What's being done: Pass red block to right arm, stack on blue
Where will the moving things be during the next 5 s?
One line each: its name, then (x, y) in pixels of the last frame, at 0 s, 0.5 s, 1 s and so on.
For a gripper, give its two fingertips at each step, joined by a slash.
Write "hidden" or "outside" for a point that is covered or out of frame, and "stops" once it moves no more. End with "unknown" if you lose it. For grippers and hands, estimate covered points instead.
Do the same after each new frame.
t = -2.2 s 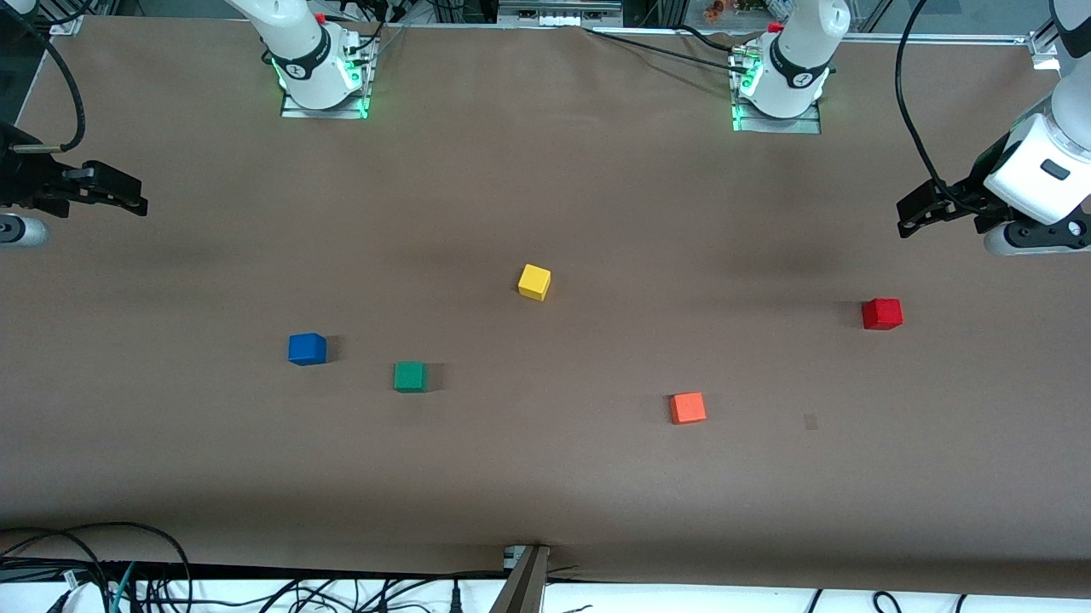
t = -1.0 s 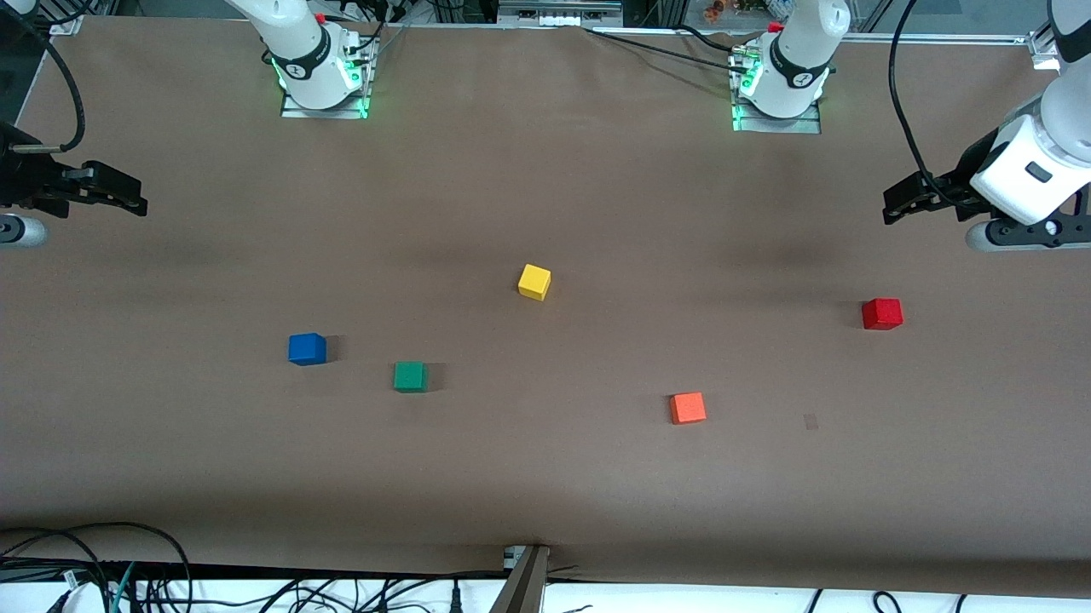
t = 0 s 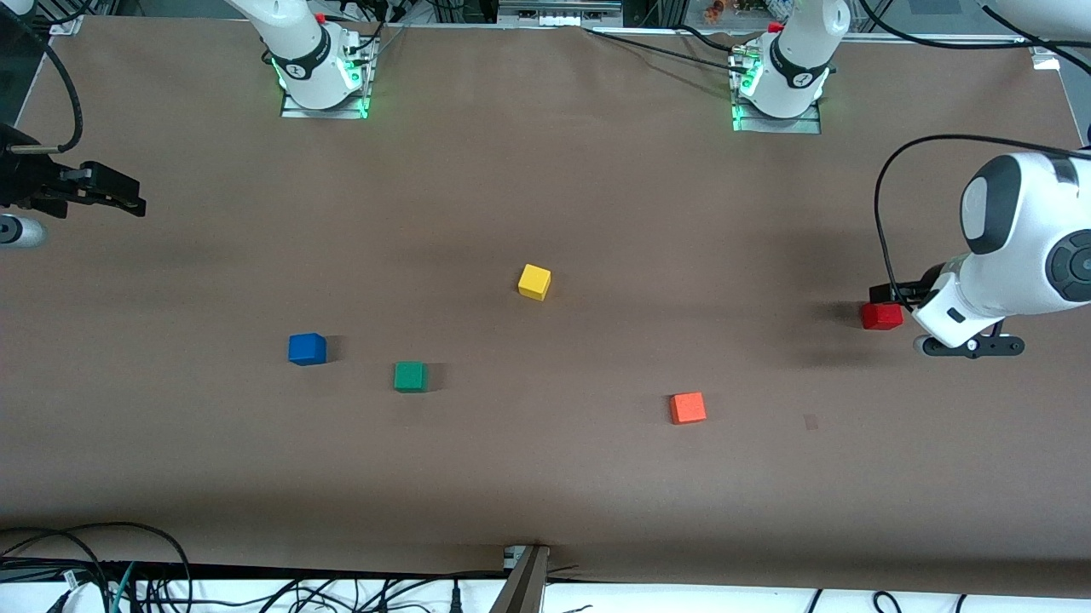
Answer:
red block: (881, 313) (881, 313) (881, 313) (881, 314) (889, 321) (901, 336) (851, 335) (762, 326) (682, 320) (612, 317) (553, 305)
robot's left gripper: (877, 298)/(933, 297) (871, 312)/(921, 316) (862, 311)/(908, 317) (865, 311)/(897, 315) (874, 317)/(901, 320) (894, 327)/(924, 337) (841, 322)/(865, 339) (762, 310)/(775, 337) (669, 305)/(676, 337) (585, 301)/(594, 335) (543, 288)/(553, 320)
robot's right gripper: (69, 211)/(140, 210) (68, 211)/(139, 210) (68, 211)/(139, 210) (69, 212)/(140, 211) (81, 221)/(150, 220) (106, 241)/(171, 239) (186, 256)/(237, 250) (299, 277)/(326, 273) (388, 294)/(394, 297) (476, 313)/(478, 322) (510, 318)/(515, 328)

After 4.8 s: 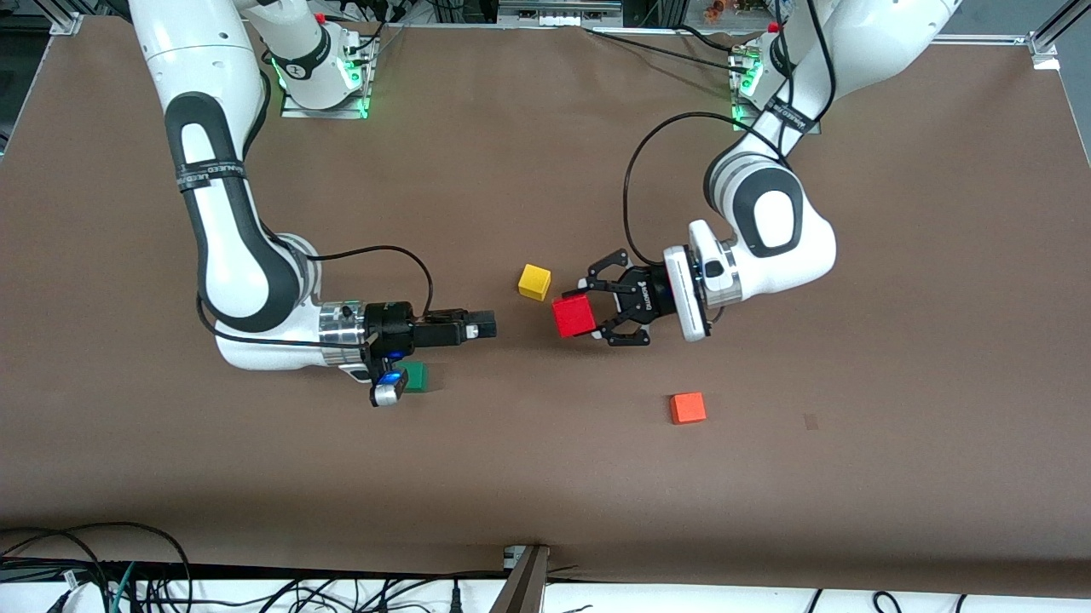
red block: (575, 315) (538, 300) (535, 306) (531, 307) (528, 308) (470, 327) (395, 342) (322, 356) (292, 364) (292, 355) (292, 349)
robot's left gripper: (564, 298)/(574, 331) (528, 282)/(538, 315) (527, 291)/(538, 324) (523, 291)/(534, 323) (519, 276)/(535, 327) (569, 301)/(593, 361) (620, 309)/(639, 368) (719, 285)/(728, 336) (801, 243)/(823, 288) (845, 216)/(894, 251) (859, 184)/(927, 203)
robot's right gripper: (495, 317)/(497, 327) (526, 315)/(533, 324) (527, 315)/(535, 324) (536, 318)/(541, 324) (533, 320)/(538, 326) (477, 341)/(481, 346) (394, 358)/(408, 358) (304, 374)/(331, 370) (278, 383)/(307, 379) (283, 372)/(312, 368) (278, 367)/(307, 363)

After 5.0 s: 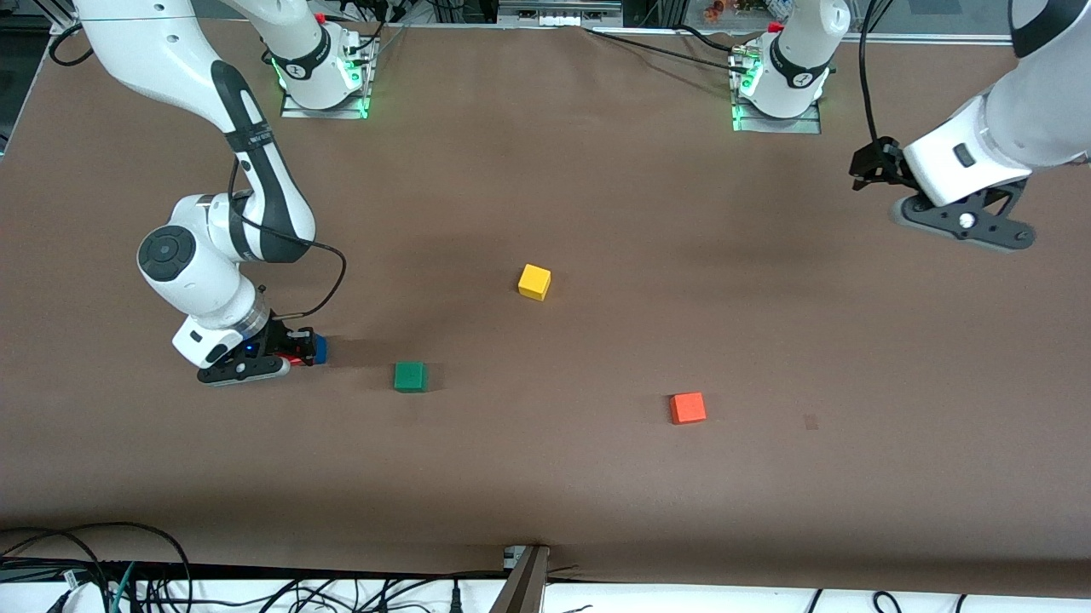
robot's left gripper: (859, 184)/(927, 203) (879, 223)/(953, 228) (895, 220)/(968, 223) (893, 210)/(966, 212) stops
robot's right gripper: (278, 367)/(307, 363) (276, 364)/(304, 360) (278, 359)/(306, 355) (275, 358)/(307, 353) (251, 355)/(300, 348) (217, 341)/(271, 333) (179, 311)/(237, 303) (112, 261)/(176, 254) (57, 207)/(127, 200) (56, 186)/(126, 177) (68, 196)/(137, 187)

